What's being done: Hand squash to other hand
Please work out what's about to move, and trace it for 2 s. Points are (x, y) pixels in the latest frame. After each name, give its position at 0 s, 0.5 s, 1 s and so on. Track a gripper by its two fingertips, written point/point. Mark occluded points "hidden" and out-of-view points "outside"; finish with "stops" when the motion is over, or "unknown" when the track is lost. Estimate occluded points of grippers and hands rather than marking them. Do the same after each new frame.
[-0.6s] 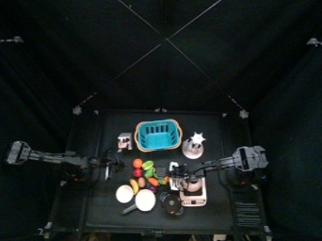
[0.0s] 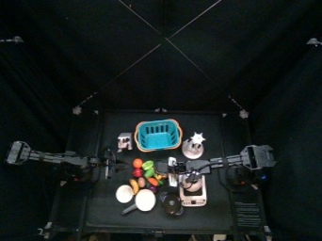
yellow toy squash: (159, 175) (155, 168) (152, 164) stops
robot's left gripper: (129, 163)/(128, 171) (132, 157)/(133, 165) (138, 163)/(141, 168) (144, 162)/(147, 167) (148, 161)/(152, 168)
robot's right gripper: (161, 181)/(161, 171) (156, 175)/(156, 164) (154, 170)/(153, 160) stops

